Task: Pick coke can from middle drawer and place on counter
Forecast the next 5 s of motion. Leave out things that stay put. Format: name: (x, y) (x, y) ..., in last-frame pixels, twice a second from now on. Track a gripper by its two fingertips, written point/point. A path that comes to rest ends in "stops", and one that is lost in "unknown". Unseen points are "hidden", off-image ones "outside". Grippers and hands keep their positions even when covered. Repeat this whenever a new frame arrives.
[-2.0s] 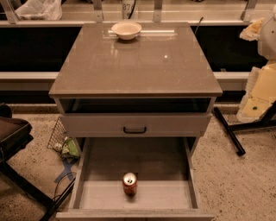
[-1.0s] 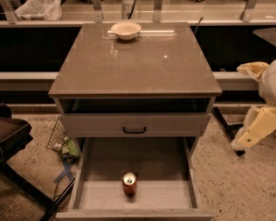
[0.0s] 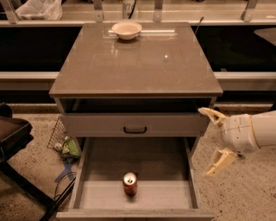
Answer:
white gripper with yellow fingers: (198, 110)/(204, 175) (196, 113)/(202, 177) (185, 127)/(189, 187) (173, 140)/(175, 196) (165, 145)/(167, 198) (157, 150)/(160, 200) (148, 152)/(149, 198) (141, 152)/(140, 194) (138, 153)/(138, 195) (135, 157)/(135, 201) (130, 161)/(131, 201)

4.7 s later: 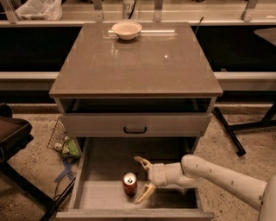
red coke can: (130, 184) (130, 184) (129, 183) (129, 183) (133, 177) (138, 167) (144, 158) (151, 139) (154, 133) (166, 110) (179, 88)
white gripper with yellow fingers: (134, 158)/(135, 203) (128, 162)/(129, 200) (122, 171)/(123, 192) (121, 173)/(124, 191) (125, 167)/(127, 184) (130, 156)/(131, 173) (135, 146)/(135, 162) (142, 125)/(141, 142) (145, 118)/(144, 136) (159, 94)/(156, 111) (172, 70)/(168, 86)

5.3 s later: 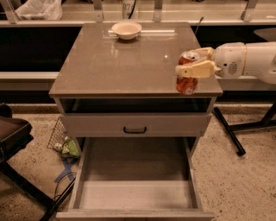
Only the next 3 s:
red coke can: (188, 73) (188, 61) (183, 56) (182, 60) (181, 61) stops
white gripper with yellow fingers: (182, 54)/(176, 70) (183, 43)/(177, 58) (178, 39)/(173, 54) (177, 44)/(172, 58) (176, 46)/(171, 60) stops

